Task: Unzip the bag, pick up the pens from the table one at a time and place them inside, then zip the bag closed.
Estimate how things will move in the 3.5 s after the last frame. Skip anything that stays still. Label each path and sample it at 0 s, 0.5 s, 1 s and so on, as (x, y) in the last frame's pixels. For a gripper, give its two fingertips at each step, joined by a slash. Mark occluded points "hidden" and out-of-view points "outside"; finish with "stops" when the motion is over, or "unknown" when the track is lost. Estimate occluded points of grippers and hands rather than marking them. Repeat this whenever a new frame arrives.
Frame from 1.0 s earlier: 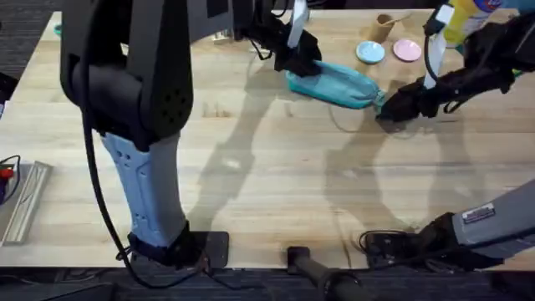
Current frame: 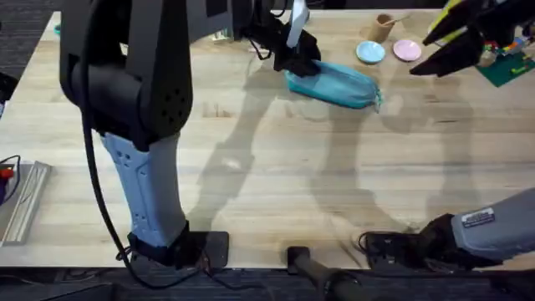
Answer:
robot's left gripper: (321, 67)/(321, 67) (319, 52)/(318, 78) (313, 54)/(314, 85) (296, 28)/(302, 64) outside/(292, 22) outside (216, 5)/(257, 38) (213, 21)/(255, 51)
robot's right gripper: (413, 68)/(424, 42) (399, 71)/(409, 42) (399, 69)/(409, 40) (399, 69)/(409, 39) (419, 49)/(440, 11) (429, 33)/(461, 12) (440, 56)/(483, 26) (414, 109)/(459, 73)

